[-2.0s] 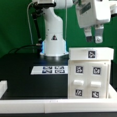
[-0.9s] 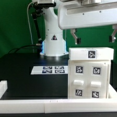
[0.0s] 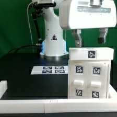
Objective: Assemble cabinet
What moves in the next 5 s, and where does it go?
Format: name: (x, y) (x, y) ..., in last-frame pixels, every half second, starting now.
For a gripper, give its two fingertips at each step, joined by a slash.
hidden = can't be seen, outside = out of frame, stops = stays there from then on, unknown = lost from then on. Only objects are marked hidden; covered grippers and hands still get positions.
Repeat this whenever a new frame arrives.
gripper: (82, 46)/(100, 44) (85, 47)/(93, 45) (91, 50)/(87, 47) (90, 54)/(87, 51) (87, 53)/(90, 51) (81, 53)/(95, 52) (80, 52)/(97, 52) (80, 52)/(99, 52) (82, 52)/(99, 53) (87, 51)/(96, 53) (89, 51)/(95, 53)

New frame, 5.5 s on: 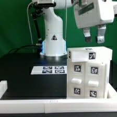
gripper: (89, 42)/(99, 43) (85, 43)/(107, 42) (82, 44)/(110, 42) (81, 45)/(105, 43) (86, 48)/(99, 45) (90, 48)/(89, 45) (92, 54)/(85, 50) (90, 55)/(85, 52) (83, 55)/(88, 52) (81, 54)/(93, 52) (78, 53)/(96, 53)

